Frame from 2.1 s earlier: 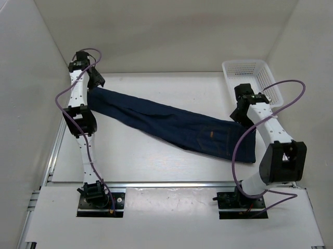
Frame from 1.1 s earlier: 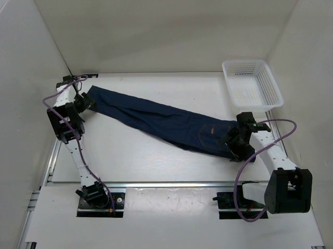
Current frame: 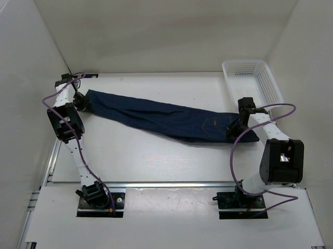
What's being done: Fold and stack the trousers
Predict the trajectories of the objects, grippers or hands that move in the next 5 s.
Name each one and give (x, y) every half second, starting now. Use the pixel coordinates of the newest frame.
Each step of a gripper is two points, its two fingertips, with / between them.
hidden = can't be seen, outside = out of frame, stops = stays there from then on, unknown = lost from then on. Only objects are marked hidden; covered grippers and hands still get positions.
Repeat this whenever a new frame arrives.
dark blue jeans: (173, 120) (171, 139) (178, 147) (178, 147) (178, 147) (178, 147) (178, 147) (177, 145) stops
robot's left gripper: (92, 112)/(92, 112) (87, 133)/(87, 132) (77, 111)/(77, 111) (84, 121)/(89, 115) (76, 122)/(83, 115) (81, 118)/(81, 118) (76, 113)/(76, 113) (77, 103)/(86, 94) (86, 112)/(89, 110) (92, 111)/(102, 105) (101, 107)/(101, 107)
robot's right gripper: (229, 137)/(229, 137) (235, 149)/(239, 156) (241, 140)/(252, 152) (240, 137)/(248, 145) (240, 138)/(248, 146) (240, 138)/(248, 146) (240, 139)/(248, 147) (240, 141)/(248, 150) (238, 141)/(246, 149) stops

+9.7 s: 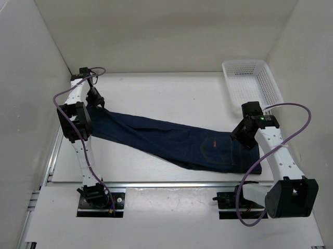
robot's left gripper: (100, 111)/(103, 109) (100, 109)/(100, 109) (99, 104)/(99, 104) (96, 104)/(106, 95) (83, 122)/(86, 120) (91, 125)/(93, 123) (92, 126)/(95, 124) (97, 123)/(99, 122) (94, 127)/(99, 124) (90, 128)/(99, 122) (91, 127)/(95, 124)
robot's right gripper: (234, 140)/(244, 147) (234, 139)/(243, 146) (234, 139)/(243, 146) (234, 139)/(243, 146) (230, 139)/(238, 144) (191, 142)/(199, 144) (211, 144)/(219, 149) (198, 134)/(207, 137) (199, 136)/(209, 139) (200, 139)/(210, 142) (202, 141)/(211, 143)

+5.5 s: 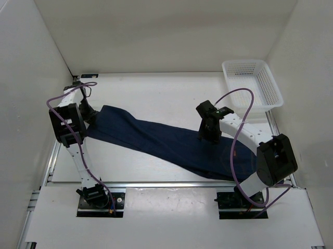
dark blue jeans: (182, 146) (180, 146) (182, 146) (182, 146) (175, 144) (169, 143) (158, 137) (147, 135) (140, 138) (143, 138) (149, 141)
robot's left gripper: (93, 126)/(93, 126) (84, 116)/(84, 116) (76, 129)/(85, 122) (85, 140)/(96, 130) (91, 130)/(91, 130) (76, 112)/(76, 112) (68, 88)/(69, 88) (69, 79)/(69, 79) (83, 97)/(83, 97) (105, 112)/(105, 112) (116, 128)/(131, 121)
robot's right gripper: (202, 140)/(211, 143) (202, 141)/(212, 144) (204, 142)/(213, 145) (204, 142)/(213, 145) (205, 142)/(215, 146) (224, 139)/(233, 145) (230, 149)/(238, 157) (197, 141)/(207, 145) (197, 121)/(209, 126) (208, 130)/(220, 134) (211, 132)/(223, 137)

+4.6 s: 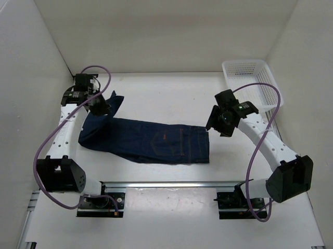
dark blue jeans: (143, 139) (149, 141) (149, 141) (151, 141) (159, 138) (159, 136) (155, 135) (141, 131) (140, 131) (160, 138) (168, 141)
robot's left gripper: (110, 111)/(110, 111) (114, 132)/(128, 125) (112, 126)/(122, 122) (133, 144)/(141, 143) (147, 133)/(158, 132) (88, 118)/(102, 110) (96, 129)/(104, 125) (90, 111)/(90, 111) (113, 100)/(113, 100) (165, 118)/(165, 118) (181, 128)/(199, 125)
robot's right gripper: (208, 129)/(220, 134) (212, 132)/(224, 137) (213, 140)/(223, 144) (201, 149)/(202, 149) (197, 148)/(199, 148) (203, 135)/(214, 137) (201, 135)/(213, 137) (199, 134)/(211, 136) (204, 135)/(216, 138) (210, 138)/(223, 141) (216, 143)/(229, 147)

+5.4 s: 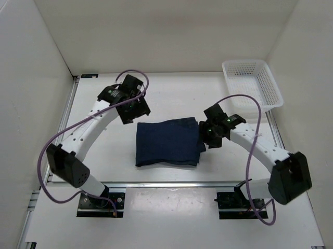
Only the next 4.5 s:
dark blue jeans: (169, 142) (169, 142) (169, 141) (172, 138) (174, 135) (174, 135) (169, 138) stops
robot's left gripper: (134, 122)/(148, 115) (131, 127)/(145, 121) (132, 127)/(146, 122) (131, 127)/(146, 121) (144, 139)/(157, 136) (148, 163)/(159, 161) (130, 149)/(142, 146) (131, 136)/(143, 134) stops
robot's right gripper: (198, 145)/(208, 146) (195, 143)/(203, 144) (199, 140)/(199, 140) (196, 114)/(196, 114) (201, 117)/(207, 118) (199, 123)/(207, 124) (197, 148)/(201, 149) (197, 140)/(205, 142) (196, 141)/(205, 143) (200, 142)/(200, 142)

